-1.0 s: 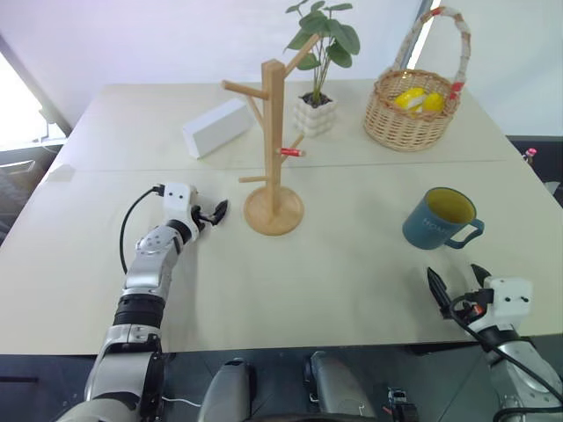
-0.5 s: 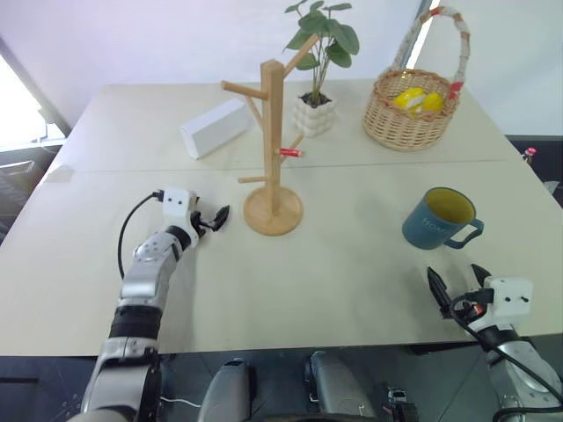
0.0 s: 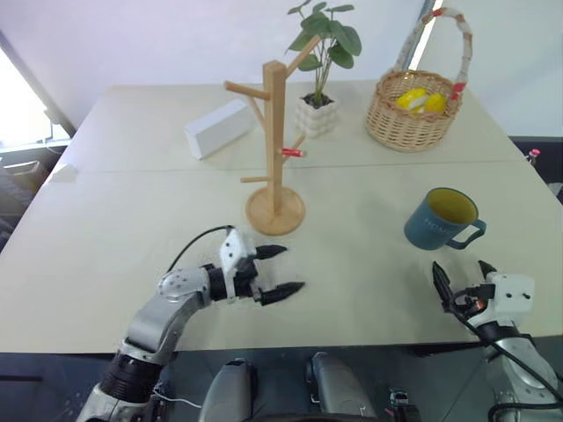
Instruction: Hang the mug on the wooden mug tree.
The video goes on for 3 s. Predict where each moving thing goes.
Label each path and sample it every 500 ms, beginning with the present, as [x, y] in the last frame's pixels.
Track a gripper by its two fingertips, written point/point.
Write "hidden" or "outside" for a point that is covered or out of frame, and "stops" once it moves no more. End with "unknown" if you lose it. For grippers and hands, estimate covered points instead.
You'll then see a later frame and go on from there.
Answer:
blue mug with yellow interior: [442, 219] [444, 222] [446, 226] [420, 220] [363, 204] [306, 189] [280, 181]
left gripper: [305, 283]/[288, 249] [316, 286]/[300, 248] [327, 289]/[312, 247] [320, 278]/[303, 237] [287, 253]/[267, 217] [253, 228]/[231, 197] [238, 217]/[216, 188]
right gripper: [435, 261]/[479, 260] [450, 249]/[479, 248] [465, 236]/[480, 235] [443, 219]/[451, 217] [382, 193]/[387, 188] [321, 167]/[324, 159] [293, 155]/[296, 146]

